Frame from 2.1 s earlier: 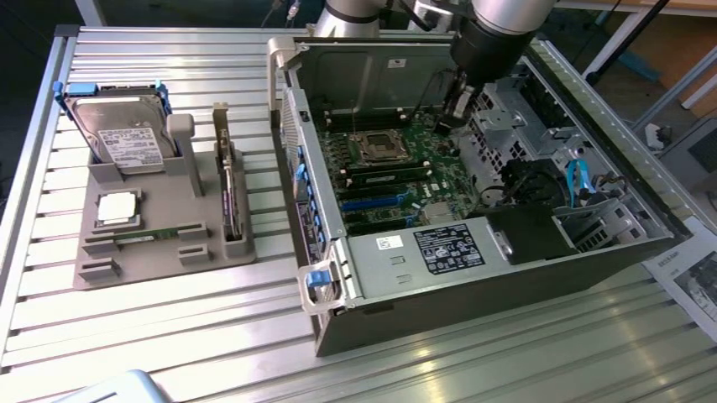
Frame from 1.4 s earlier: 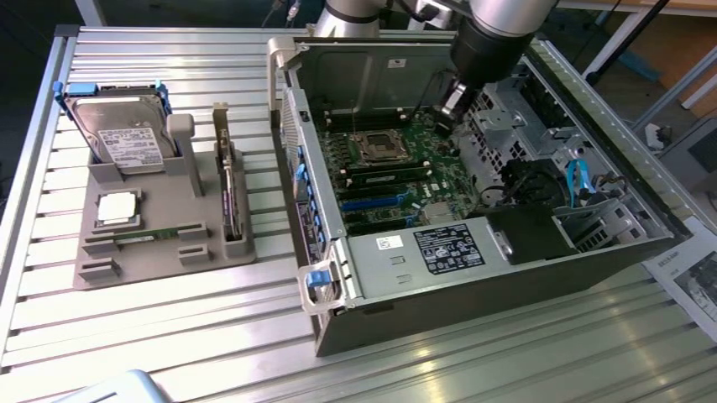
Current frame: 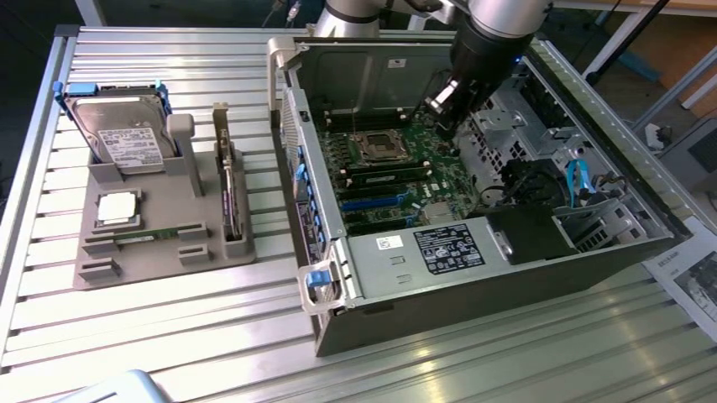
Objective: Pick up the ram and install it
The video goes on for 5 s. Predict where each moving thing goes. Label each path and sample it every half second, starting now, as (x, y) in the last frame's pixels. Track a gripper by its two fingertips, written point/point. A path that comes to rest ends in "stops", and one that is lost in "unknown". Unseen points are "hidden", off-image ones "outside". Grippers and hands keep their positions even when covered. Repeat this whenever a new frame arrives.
black robot gripper: (444, 137)/(447, 139) (444, 138)/(449, 140) (445, 139)/(449, 140) (445, 139)/(449, 140) (443, 139)/(447, 140) (441, 140)/(446, 141) (439, 140)/(444, 141) (438, 141)/(442, 142) (434, 142)/(438, 143) stops

